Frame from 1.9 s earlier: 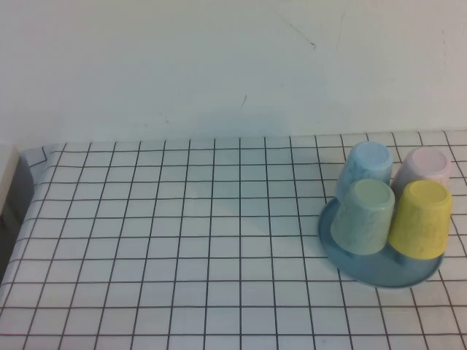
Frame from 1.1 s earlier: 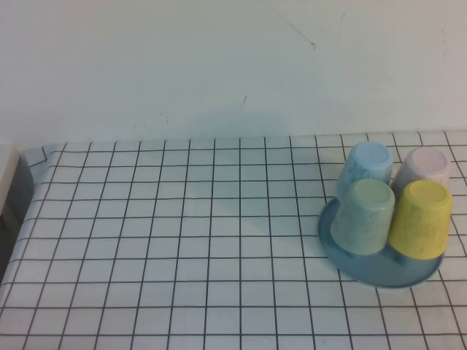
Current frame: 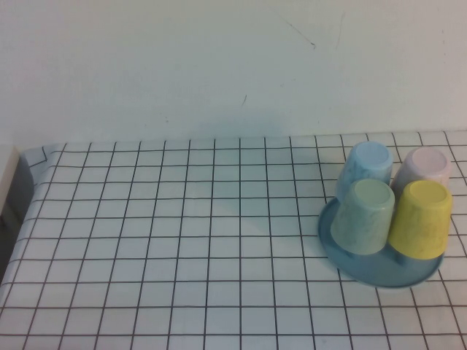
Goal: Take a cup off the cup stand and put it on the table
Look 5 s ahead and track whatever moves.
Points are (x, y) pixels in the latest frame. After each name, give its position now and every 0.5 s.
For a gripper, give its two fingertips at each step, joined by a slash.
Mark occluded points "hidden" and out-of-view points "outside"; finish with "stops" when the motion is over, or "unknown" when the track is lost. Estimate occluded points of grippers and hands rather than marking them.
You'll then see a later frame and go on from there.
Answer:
robot's left gripper: outside outside outside outside outside (5, 283)/(5, 283) (51, 287)/(51, 287) (56, 284)/(56, 284) (65, 293)/(65, 293) stops
robot's right gripper: outside outside outside outside outside outside (461, 174)/(461, 174) (372, 184)/(376, 172) (371, 204)/(392, 173) (360, 214)/(381, 186) (356, 216)/(376, 191)

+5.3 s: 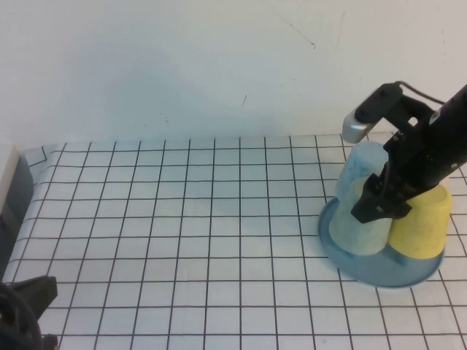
green plastic cup: (361, 218) (377, 147) (293, 180) (209, 213) (166, 233) (134, 250) (122, 214) (114, 165) (192, 181) (242, 201) (252, 217)
robot's left gripper: (68, 291)/(68, 291) (102, 239)/(102, 239) (143, 262)/(152, 246) (135, 246)/(144, 228) (134, 245)/(142, 225) (147, 251)/(148, 246) (137, 217)/(137, 216) (164, 175)/(165, 175) (266, 187)/(267, 188) (286, 226)/(288, 227) (277, 198)/(309, 215)
robot's right gripper: (359, 213)/(380, 188) (380, 145)/(407, 113) (304, 136)/(308, 105) (250, 195)/(249, 171) (207, 216)/(210, 186) (168, 251)/(171, 213) (203, 193)/(200, 161) (353, 221)/(353, 220) outside outside outside

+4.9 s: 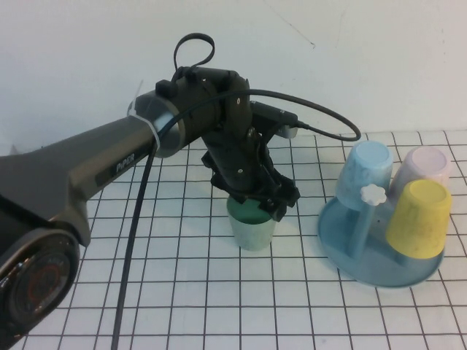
robot's left gripper: (274, 212)/(305, 229) (272, 120)/(278, 123) (257, 45)/(258, 45) (176, 144)/(177, 144) (169, 225)/(169, 225) (167, 234)/(167, 235) (112, 224)/(112, 224) outside outside outside outside

